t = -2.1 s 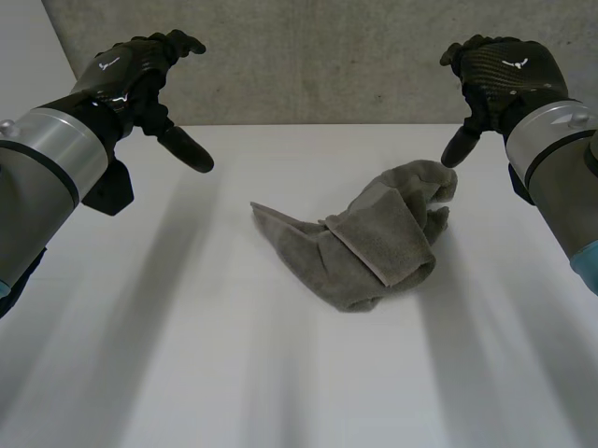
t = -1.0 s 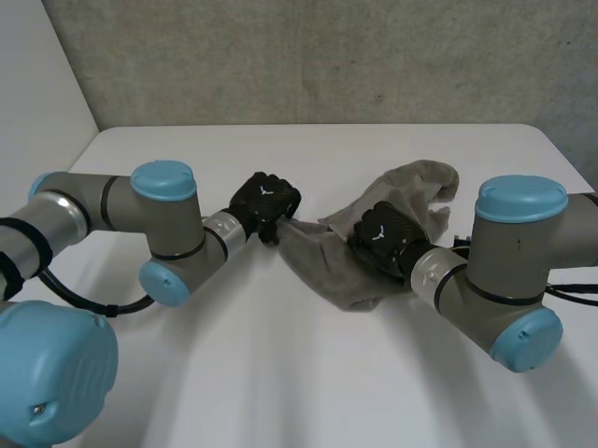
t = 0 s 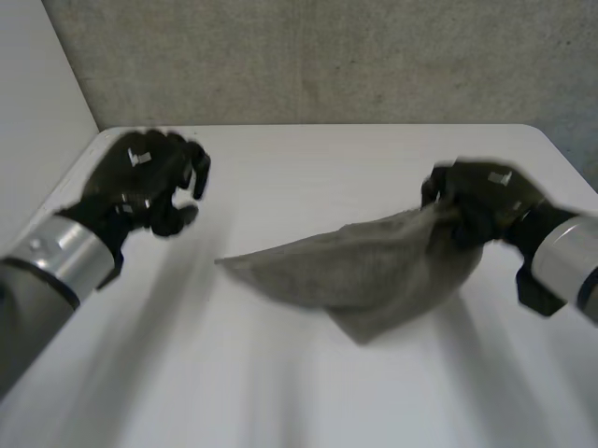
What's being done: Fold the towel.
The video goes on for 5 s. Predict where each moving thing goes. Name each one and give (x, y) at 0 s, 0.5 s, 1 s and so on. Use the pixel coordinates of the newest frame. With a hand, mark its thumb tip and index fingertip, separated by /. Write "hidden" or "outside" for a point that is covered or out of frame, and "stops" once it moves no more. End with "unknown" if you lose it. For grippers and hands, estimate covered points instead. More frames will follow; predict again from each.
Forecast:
gray towel: (369, 269) (378, 284) (371, 281) (363, 279) (346, 219) (333, 168) (320, 264) (336, 266) (349, 269) (358, 274) (367, 285)
left hand: (192, 214)/(198, 195) (279, 335)/(320, 243) (272, 338)/(303, 271) (265, 341)/(286, 299) (241, 244)/(254, 219) (203, 147)/(206, 129) (252, 287)/(275, 197) (294, 306)/(330, 235) (310, 274)/(332, 232) (283, 255)/(292, 237) (247, 267)/(259, 248)
right hand: (458, 231)/(427, 203) (450, 292)/(424, 264) (413, 300)/(391, 278) (375, 307)/(357, 292) (376, 149)/(358, 110) (393, 126)/(371, 93) (381, 291)/(354, 253) (425, 295)/(408, 261) (438, 290)/(432, 262) (447, 299)/(428, 254) (454, 324)/(410, 254)

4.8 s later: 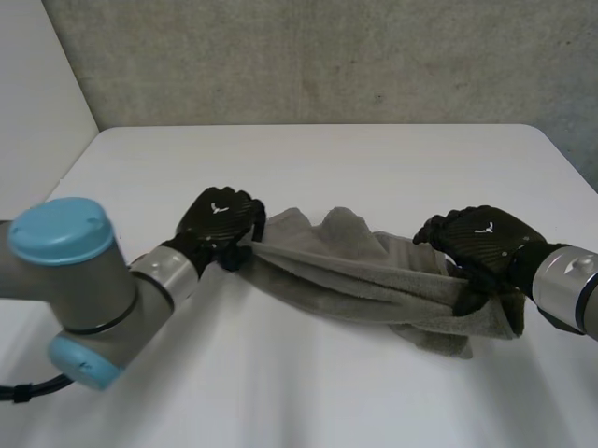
gray towel: (367, 281) (366, 291) (366, 295) (365, 292) (355, 311) (351, 321) (339, 301) (311, 194) (304, 142) (328, 176) (350, 209)
left hand: (245, 255)/(256, 238) (251, 285)/(263, 262) (289, 316)/(318, 258) (277, 293)/(297, 255) (251, 263)/(260, 248) (240, 263)/(249, 248) (233, 256)/(242, 240) (183, 140)/(189, 121) (160, 101)/(168, 73) (178, 175)/(194, 131) (194, 244)/(218, 187)
right hand: (459, 311)/(417, 240) (448, 344)/(401, 274) (433, 327)/(408, 294) (442, 332)/(399, 266) (473, 355)/(396, 257) (450, 434)/(363, 338) (439, 359)/(405, 322) (447, 211)/(423, 179) (463, 136)/(446, 109) (491, 172)/(476, 148) (515, 210)/(503, 191)

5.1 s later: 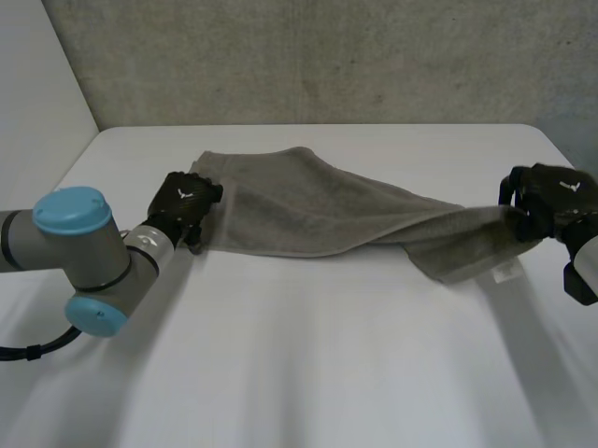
gray towel: (350, 214) (340, 219) (338, 222) (337, 222) (336, 222) (336, 222) (333, 222) stops
left hand: (196, 250)/(218, 196) (208, 245)/(227, 196) (233, 244)/(251, 198) (240, 242)/(255, 208) (241, 242)/(251, 222) (243, 235)/(252, 221) (237, 260)/(249, 249) (215, 293)/(240, 253) (252, 266)/(270, 215) (269, 270)/(289, 219) (276, 270)/(294, 227)
right hand: (515, 222)/(504, 205) (507, 239)/(496, 223) (501, 246)/(490, 231) (498, 251)/(487, 237) (497, 253)/(487, 239) (496, 255)/(486, 241) (495, 251)/(484, 236) (493, 252)/(482, 237) stops

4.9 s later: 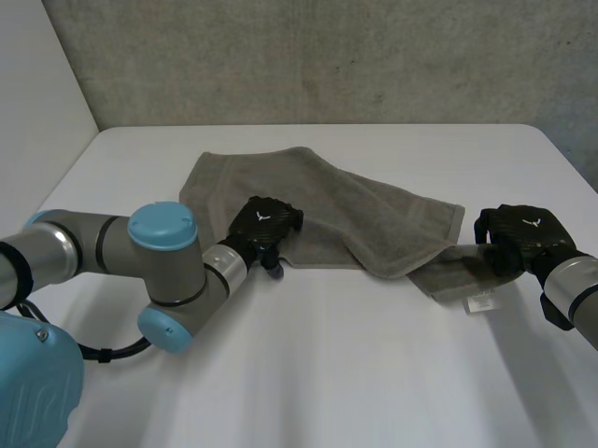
gray towel: (331, 223) (333, 221) (361, 207) (337, 229) (315, 254) (324, 259) (337, 257) (341, 252) (341, 245) (337, 237) (338, 246)
left hand: (278, 274)/(298, 227) (264, 251)/(278, 227) (221, 210)/(232, 187) (156, 225)/(164, 207) (149, 276)/(158, 260) (182, 292)/(194, 272) (174, 298)/(184, 265) (166, 282)/(172, 252) (153, 258)/(157, 231) (133, 220)/(138, 201) (153, 220)/(162, 204)
right hand: (491, 257)/(481, 242) (491, 257)/(481, 243) (501, 206)/(490, 190) (501, 212)/(483, 199) (494, 283)/(477, 274) (496, 287)/(478, 276) (520, 273)/(501, 258) (534, 252)/(519, 237) (545, 231)/(532, 217) (553, 211)/(540, 197) (543, 218)/(528, 205)

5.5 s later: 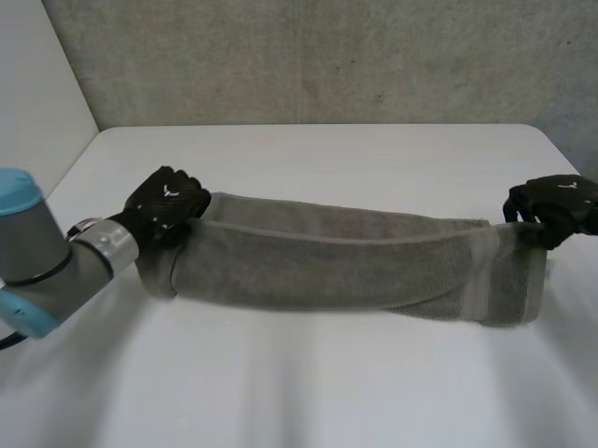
gray towel: (341, 260) (350, 246) (348, 246) (348, 247) (348, 247) (351, 246) (358, 244) (363, 244) (377, 246) (380, 247) (360, 251)
left hand: (183, 229)/(196, 216) (203, 202)/(215, 186) (210, 202)/(240, 154) (207, 229)/(240, 160) (196, 254)/(223, 181) (183, 264)/(204, 200) (185, 265)/(204, 206) (189, 261)/(205, 213) (189, 263)/(210, 189) (174, 245)/(194, 157) (191, 235)/(215, 143)
right hand: (529, 232)/(511, 220) (508, 206)/(494, 189) (496, 209)/(478, 158) (496, 240)/(474, 179) (500, 282)/(478, 228) (519, 299)/(503, 262) (551, 271)/(539, 248) (559, 261)/(547, 239) (587, 243)/(580, 222) (481, 188)/(470, 166) (373, 206)/(344, 157)

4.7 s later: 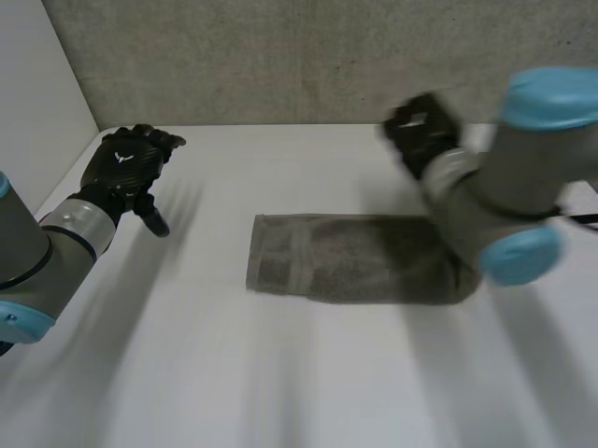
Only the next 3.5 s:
gray towel: (378, 247) (348, 254) (348, 257) (348, 261) (345, 267) (322, 268) (317, 277) (315, 281)
left hand: (163, 232)/(182, 142) (209, 236)/(237, 144) (238, 264)/(261, 201) (266, 292)/(285, 257) (254, 309)/(281, 262) (219, 265)/(248, 176) (246, 237)/(264, 152) (281, 281)/(292, 210)
right hand: (404, 157)/(388, 133) (353, 239)/(315, 174) (392, 264)/(362, 213) (430, 288)/(410, 253) (419, 287)/(400, 257) (321, 266)/(291, 228) (346, 282)/(293, 206) (359, 294)/(323, 225)

